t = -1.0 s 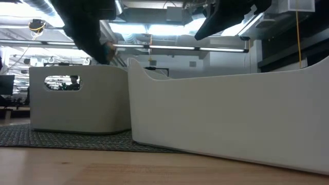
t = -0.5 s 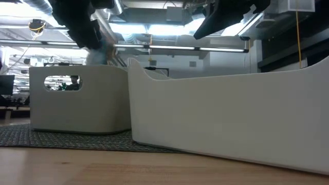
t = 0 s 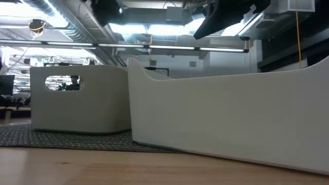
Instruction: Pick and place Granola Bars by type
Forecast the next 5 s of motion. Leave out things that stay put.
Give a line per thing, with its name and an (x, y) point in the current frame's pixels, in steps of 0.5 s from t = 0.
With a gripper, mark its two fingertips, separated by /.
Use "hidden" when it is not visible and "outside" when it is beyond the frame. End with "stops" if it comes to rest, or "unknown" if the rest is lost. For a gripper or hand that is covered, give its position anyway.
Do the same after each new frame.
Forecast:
robot's left gripper: (124, 24)/(119, 10) (146, 7)/outside (134, 16)/(133, 6) (109, 53)/(106, 44) (103, 67)/(101, 59) (102, 59)/(99, 51) (86, 13)/(79, 1) (82, 5)/outside (91, 49)/(86, 46) stops
robot's right gripper: (198, 37)/(196, 37) (196, 35)/(195, 36) (197, 35)/(195, 36) (198, 36)/(196, 37) (196, 35)/(195, 35) (195, 33)/(193, 34) (193, 30)/(191, 31) (190, 27)/(188, 27) (190, 27)/(189, 27) outside (239, 15)/(236, 17)

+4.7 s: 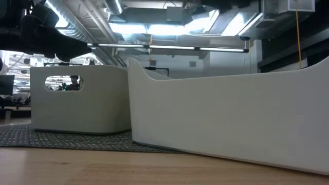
robot's right gripper: outside/(199, 2) (261, 25)/(257, 27) (293, 37)/(285, 38) (264, 72)/(260, 73) (279, 96)/(274, 95) (272, 41)/(269, 41) (263, 46)/(260, 46) stops

